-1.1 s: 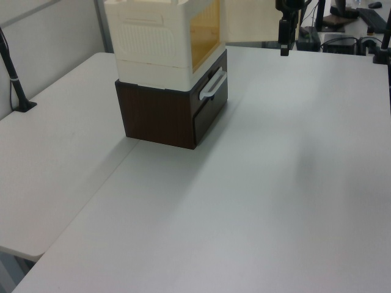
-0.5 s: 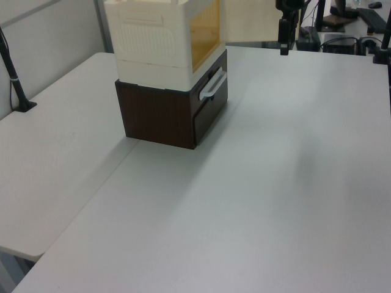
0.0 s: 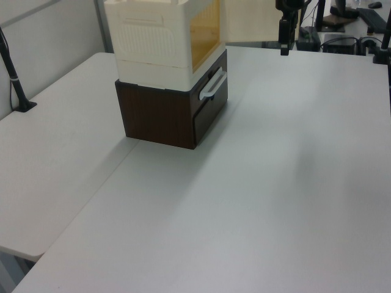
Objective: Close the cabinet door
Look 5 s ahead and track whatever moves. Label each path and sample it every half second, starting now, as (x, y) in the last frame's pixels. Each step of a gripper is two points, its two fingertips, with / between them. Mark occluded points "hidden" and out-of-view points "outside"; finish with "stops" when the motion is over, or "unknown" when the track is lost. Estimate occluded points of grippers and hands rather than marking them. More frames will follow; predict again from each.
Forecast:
cream plastic cabinet door: (261, 17) (261, 17) (261, 17) (261, 17) (261, 17) (261, 17) (258, 21) (236, 30) (208, 32) stops
gripper: (291, 40)/(286, 53) (289, 49)/(288, 52) (288, 45)/(288, 45) (289, 13)/(289, 13) outside outside outside (249, 5)/(248, 5) (248, 9)/(248, 9) (264, 40)/(263, 40) (282, 51)/(282, 52)

